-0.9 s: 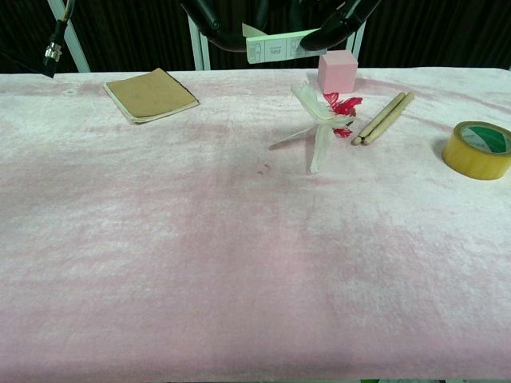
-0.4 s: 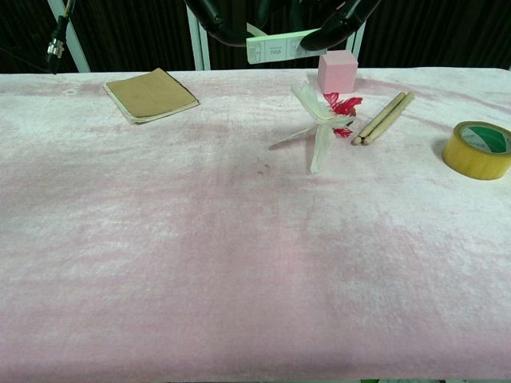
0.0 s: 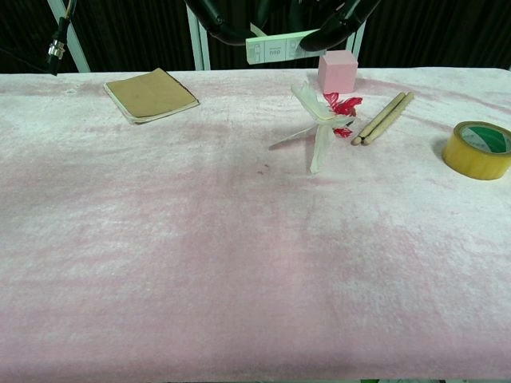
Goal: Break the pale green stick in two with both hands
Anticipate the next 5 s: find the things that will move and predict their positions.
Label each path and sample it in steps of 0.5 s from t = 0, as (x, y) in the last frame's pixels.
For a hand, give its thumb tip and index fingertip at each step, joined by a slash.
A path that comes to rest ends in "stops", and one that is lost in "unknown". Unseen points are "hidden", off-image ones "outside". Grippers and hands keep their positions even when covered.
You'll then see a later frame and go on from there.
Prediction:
pale green sticky note pad: (286, 47) (284, 48) (285, 48) (317, 47) (356, 58) (381, 109) (374, 174) (376, 206) (380, 219) stops
pale green paper strip: (257, 33) (255, 32) (252, 33) (230, 37) (183, 51) (134, 99) (155, 161) (179, 194) (174, 210) stops
left robot hand: (256, 37)/(258, 29) (259, 37)/(259, 29) (261, 37)/(258, 30) (226, 38)/(222, 31) (171, 49)/(167, 42) (123, 97)/(119, 90) (145, 158)/(142, 154) (164, 185)/(181, 159) (124, 160)/(170, 94) (79, 111)/(126, 34) outside
right robot hand: (299, 44)/(295, 34) (298, 45)/(293, 34) (300, 46)/(295, 34) (331, 45)/(327, 34) (369, 57)/(365, 47) (392, 109)/(389, 100) (382, 174)/(382, 166) (385, 205)/(372, 172) (434, 184)/(404, 107) (501, 133)/(475, 44) outside

